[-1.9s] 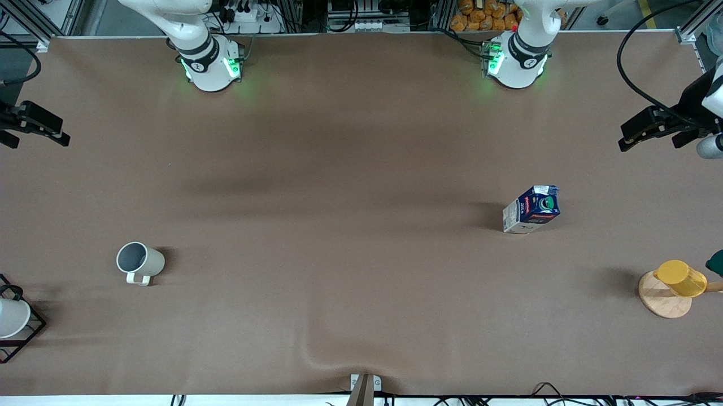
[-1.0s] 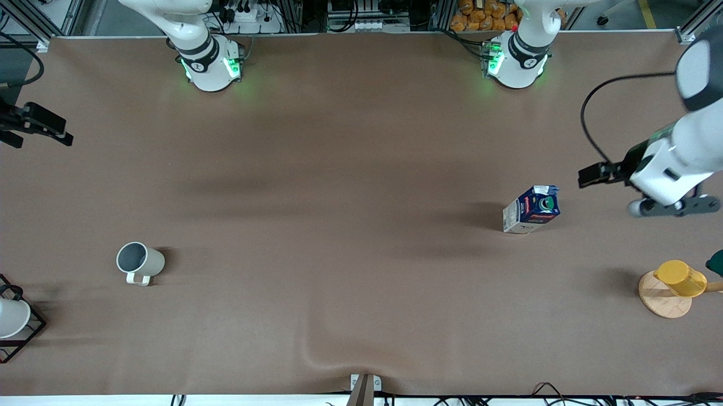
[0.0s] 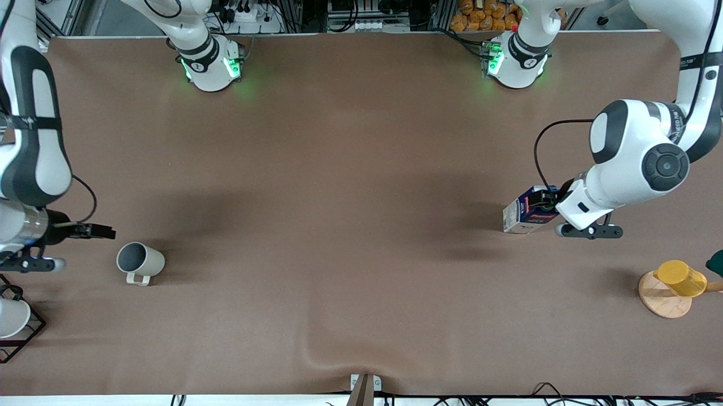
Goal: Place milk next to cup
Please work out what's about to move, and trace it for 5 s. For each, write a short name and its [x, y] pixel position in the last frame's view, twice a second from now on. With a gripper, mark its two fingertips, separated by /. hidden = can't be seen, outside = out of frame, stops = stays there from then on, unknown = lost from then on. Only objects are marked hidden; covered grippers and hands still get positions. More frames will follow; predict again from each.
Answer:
grey cup with handle: [140, 262] [140, 262] [140, 262] [142, 261] [151, 259] [187, 253] [223, 247] [259, 242] [290, 237] [320, 232] [339, 228]
blue and white milk carton: [531, 210] [531, 210] [531, 210] [531, 210] [529, 210] [518, 212] [507, 215] [495, 216] [475, 211] [457, 206] [452, 203]
robot's left gripper: [533, 205]/[568, 206] [528, 205]/[562, 206] [528, 203]/[556, 204] [531, 204]/[554, 205] [532, 204]/[553, 205] [531, 205]/[552, 207] [520, 206]/[541, 207] [497, 201]/[519, 200] [469, 193]/[491, 191] [454, 187]/[476, 185] [451, 185]/[473, 184]
robot's right gripper: [78, 234]/[111, 235] [101, 251]/[132, 251] [108, 253]/[139, 253] [118, 256]/[135, 256] [127, 258]/[128, 258] [150, 252]/[152, 252] [205, 241]/[207, 242] [248, 229]/[249, 230] [288, 220]/[289, 221] [317, 217]/[318, 219] [340, 214]/[340, 215]

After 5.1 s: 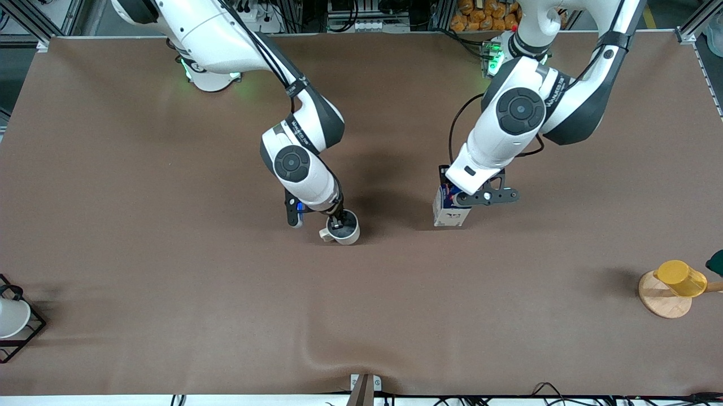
blue and white milk carton: [452, 203] [442, 197] [416, 194] [396, 184] [379, 176] [371, 181] [363, 185] [357, 188] stops
robot's left gripper: [449, 185]/[471, 183] [438, 180]/[459, 178] [413, 174]/[435, 174] [383, 169]/[404, 169] [371, 161]/[391, 162] [365, 168]/[386, 169] [356, 171]/[376, 172] [350, 174]/[370, 175] [348, 177]/[369, 177] [343, 177]/[374, 178] [338, 167]/[374, 168]
robot's right gripper: [342, 213]/[342, 215] [342, 209]/[344, 223] [331, 204]/[336, 235] [283, 212]/[293, 245] [197, 211]/[215, 240] [144, 205]/[167, 229] [129, 207]/[154, 228] [130, 207]/[155, 227] [130, 207]/[155, 227] [130, 206]/[156, 227] [114, 209]/[144, 221]

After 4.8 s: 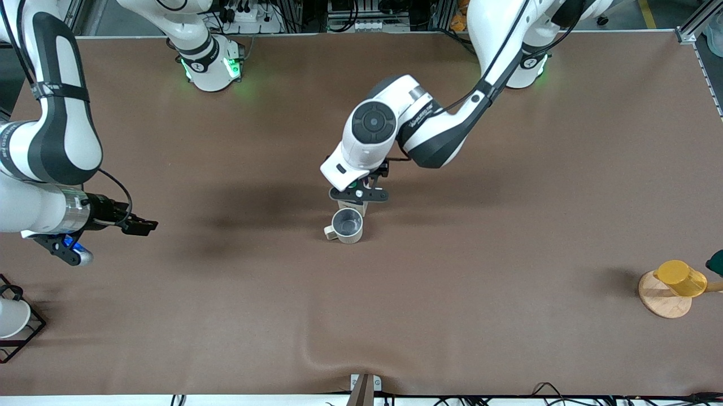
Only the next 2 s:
robot's left gripper: [336, 174]/[370, 175] [393, 167]/[434, 163] [509, 185]/[551, 169] [590, 185]/[632, 167] [638, 157]/[687, 143]
robot's right gripper: [127, 208]/[154, 225] [89, 195]/[122, 202] [55, 156]/[98, 155] [53, 141]/[96, 139] [50, 139]/[93, 138]

